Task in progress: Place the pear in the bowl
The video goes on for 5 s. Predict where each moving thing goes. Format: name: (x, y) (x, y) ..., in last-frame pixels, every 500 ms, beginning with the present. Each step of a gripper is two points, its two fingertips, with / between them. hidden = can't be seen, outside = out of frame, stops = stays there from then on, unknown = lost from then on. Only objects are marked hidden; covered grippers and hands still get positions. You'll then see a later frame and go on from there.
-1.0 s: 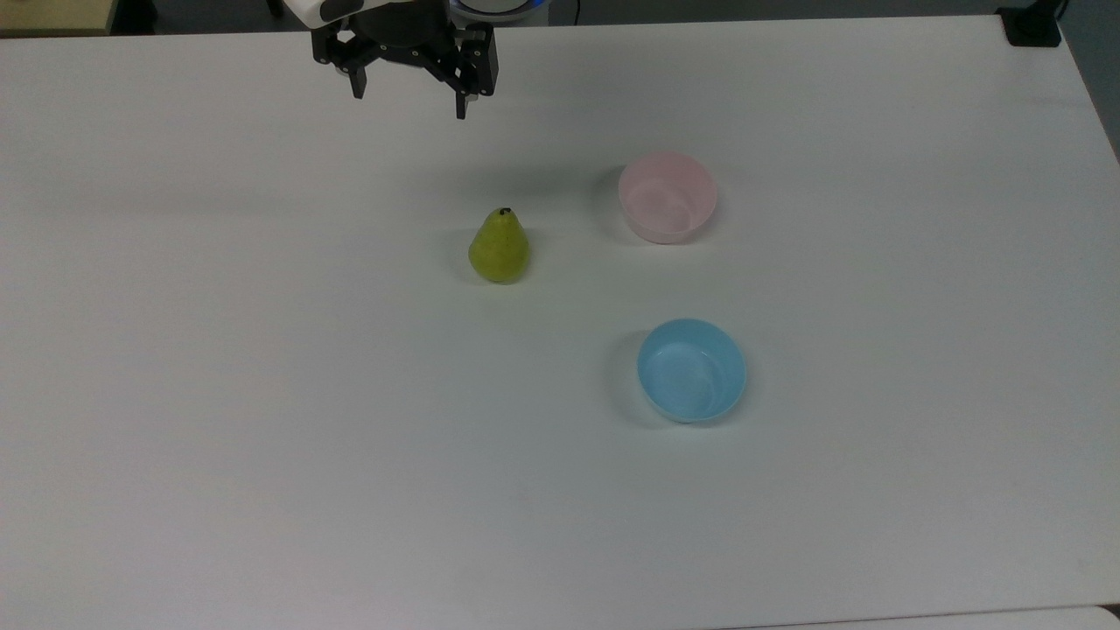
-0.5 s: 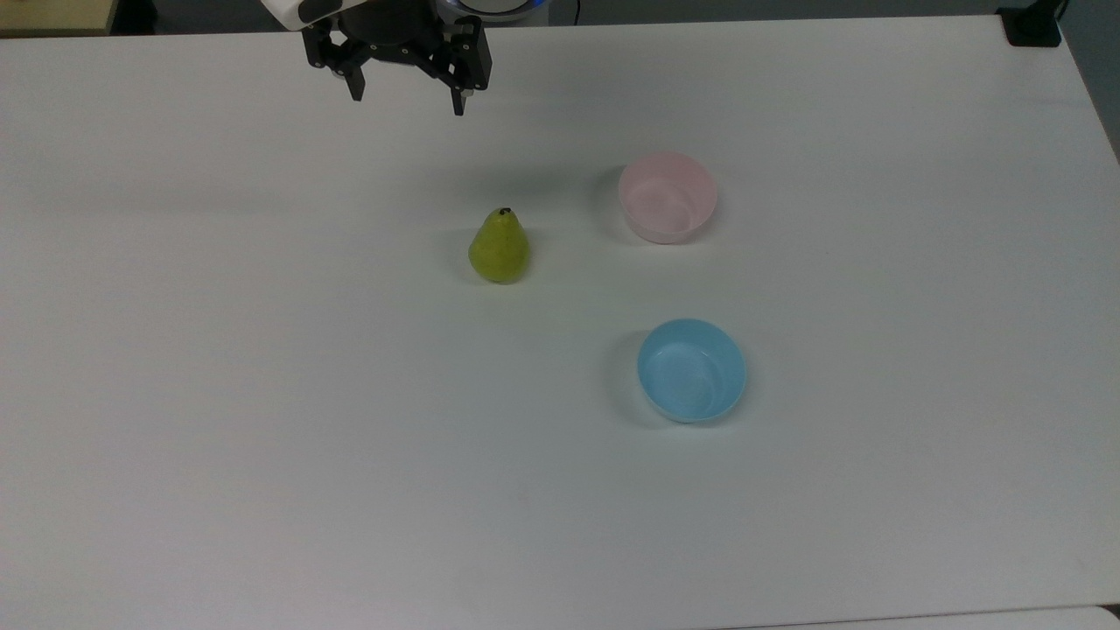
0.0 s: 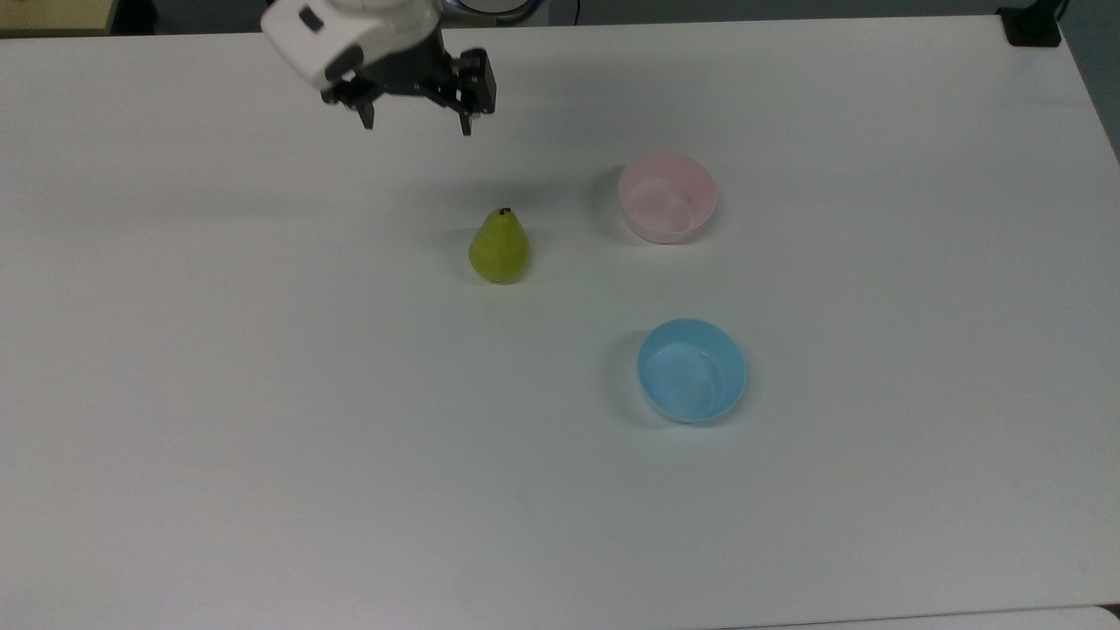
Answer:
green pear: (499, 248) (499, 248) (499, 248) (498, 249) (491, 247) (489, 197) (579, 170) (658, 169) (665, 190) (665, 199) (665, 200)
gripper: (377, 121)/(465, 127) (424, 185)/(504, 183) (458, 216)/(533, 211) (457, 231)/(526, 225) (467, 235)/(515, 231) (451, 182)/(506, 180) (546, 161)/(600, 154) (633, 158)/(683, 148) (644, 178)/(688, 167) (629, 184)/(695, 167) (571, 147)/(652, 139)

